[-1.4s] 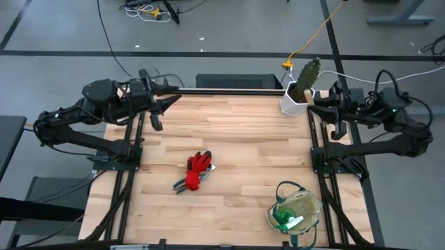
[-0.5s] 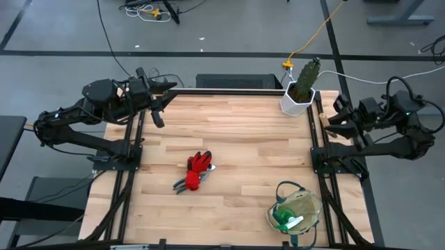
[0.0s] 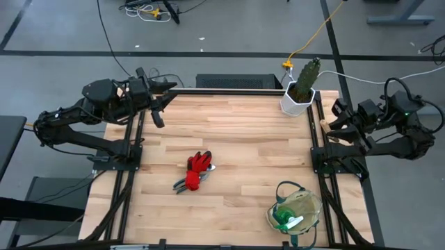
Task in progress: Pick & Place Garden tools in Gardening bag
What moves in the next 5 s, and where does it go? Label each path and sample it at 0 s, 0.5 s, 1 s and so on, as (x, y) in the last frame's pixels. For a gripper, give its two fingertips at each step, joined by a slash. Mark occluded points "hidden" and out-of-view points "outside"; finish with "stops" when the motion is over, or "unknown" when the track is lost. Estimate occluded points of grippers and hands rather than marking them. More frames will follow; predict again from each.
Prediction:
small wooden-handled garden tool: (329, 132) (323, 130) (316, 128) (312, 128) (314, 131) (315, 137) (305, 146) (302, 157) (308, 169) (326, 186) (323, 193)
robot's right gripper: (323, 134)/(321, 130) (316, 131)/(314, 128) (305, 128)/(304, 125) (306, 130)/(304, 127) (306, 131)/(304, 127) (309, 137)/(307, 133) (298, 149)/(296, 145) (290, 157)/(288, 153) (299, 171)/(296, 168) (327, 193)/(322, 190) (322, 199)/(318, 197)

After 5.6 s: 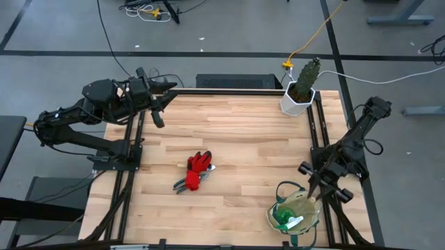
small wooden-handled garden tool: (313, 197) (307, 201) (302, 206) (300, 208) (300, 207) (300, 207) (301, 207) (302, 208) (304, 207) stops
robot's right gripper: (313, 202)/(309, 200) (306, 205)/(303, 202) (303, 209)/(300, 206) (302, 210)/(298, 207) (303, 210)/(299, 207) (303, 210)/(299, 207) (304, 212)/(296, 205) (303, 212)/(292, 202) (304, 212)/(292, 201) (296, 200)/(286, 187) (279, 167)/(274, 154)

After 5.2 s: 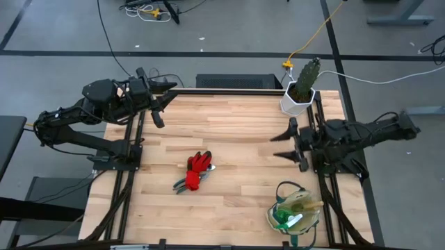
robot's left gripper: (178, 84)/(180, 91) (178, 84)/(180, 91) (178, 84)/(180, 91) (178, 84)/(180, 91) (178, 84)/(180, 91) (178, 84)/(180, 91) (179, 88)/(182, 95) (183, 107)/(184, 112) (182, 109)/(182, 109) (173, 121)/(173, 121) (172, 136)/(172, 136)
robot's right gripper: (273, 153)/(271, 140) (269, 124)/(272, 113) (270, 120)/(272, 109) (274, 111)/(276, 100) (274, 110)/(277, 98) (275, 111)/(277, 98) (276, 115)/(276, 103) (281, 112)/(281, 105) (281, 108)/(281, 108) (283, 107)/(283, 107) (283, 112)/(283, 112)

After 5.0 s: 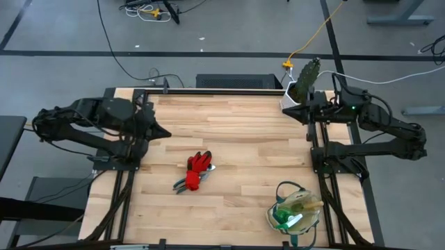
robot's left gripper: (172, 136)/(172, 136) (172, 140)/(172, 140) (178, 150)/(178, 150) (182, 156)/(182, 156) (180, 163)/(180, 163) (171, 164)/(171, 164) (173, 165)/(173, 165) (178, 167)/(178, 167) (181, 168)/(181, 169) (181, 166)/(181, 169) (181, 163)/(181, 172)
robot's right gripper: (283, 112)/(283, 112) (293, 115)/(293, 115) (293, 118)/(293, 118) (293, 120)/(293, 120) (293, 118)/(293, 118) (291, 118)/(291, 118) stops

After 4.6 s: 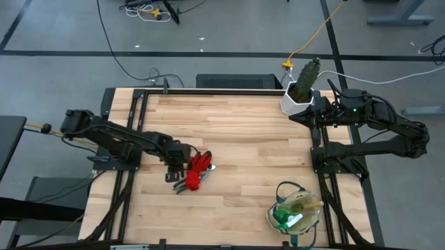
metal trowel with wooden handle: (201, 170) (201, 170) (201, 170) (201, 170) (201, 170) (201, 169) (201, 168) (204, 162) (211, 150) (219, 142) (232, 127)
red and black gardening glove: (197, 169) (198, 169) (198, 169) (198, 169) (198, 169) (198, 169) (199, 168) (202, 164) (207, 159) (216, 163) (215, 163)
robot's left gripper: (181, 165)/(181, 170) (181, 163)/(181, 172) (182, 162)/(182, 172) (183, 163)/(183, 172) (183, 163)/(183, 170) (183, 166)/(183, 169) (183, 167)/(183, 170) (187, 157)/(186, 160) (191, 146)/(191, 150) (197, 141)/(197, 144) (211, 133)/(211, 136)

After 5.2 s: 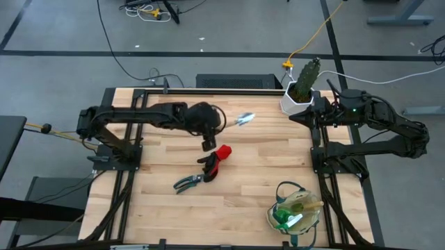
metal trowel with wooden handle: (238, 122) (242, 106) (247, 91) (249, 86) (249, 85) (248, 84) (246, 79) (249, 81) (251, 82) stops
robot's left gripper: (220, 127)/(220, 131) (236, 114)/(237, 117) (243, 104)/(244, 107) (245, 102)/(245, 105) (245, 101)/(246, 104) (244, 101)/(245, 104) (244, 99)/(245, 101) (245, 101)/(246, 102) (252, 104)/(253, 104) stops
robot's right gripper: (289, 118)/(289, 118) (286, 114)/(286, 114) (274, 110)/(274, 110) (261, 104)/(262, 100) (259, 107)/(262, 95) (259, 106)/(263, 90) (262, 98)/(264, 87) (262, 93)/(262, 88) (253, 96)/(251, 92) (248, 96)/(246, 92) (248, 93)/(247, 91)

